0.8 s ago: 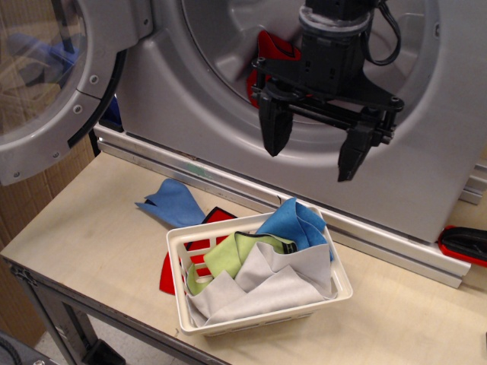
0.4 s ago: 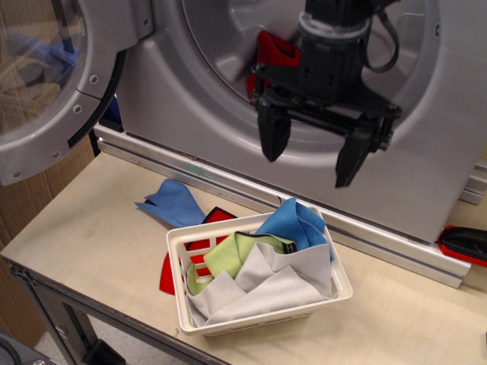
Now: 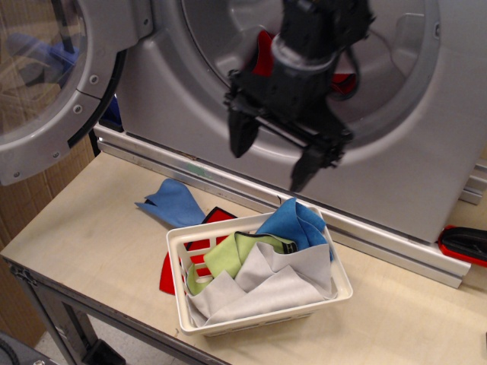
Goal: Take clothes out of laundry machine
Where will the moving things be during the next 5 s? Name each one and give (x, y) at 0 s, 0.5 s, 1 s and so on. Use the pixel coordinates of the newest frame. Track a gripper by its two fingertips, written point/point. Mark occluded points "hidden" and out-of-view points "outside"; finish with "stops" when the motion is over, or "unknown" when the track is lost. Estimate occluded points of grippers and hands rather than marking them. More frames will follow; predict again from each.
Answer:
red cloth: (291, 78) (291, 78) (291, 81) (292, 85) (294, 86) (291, 108) (285, 145) (280, 183) (267, 246) (243, 287) (239, 284)
black two-finger gripper: (237, 157)/(294, 191) (221, 110)/(268, 143) (250, 81)/(289, 116) (270, 79)/(303, 109) (291, 81)/(306, 93) (292, 107)/(300, 112) (280, 149)/(289, 154) (269, 192)/(278, 197) (261, 260)/(271, 267) (232, 304)/(243, 311) (219, 297)/(240, 306)

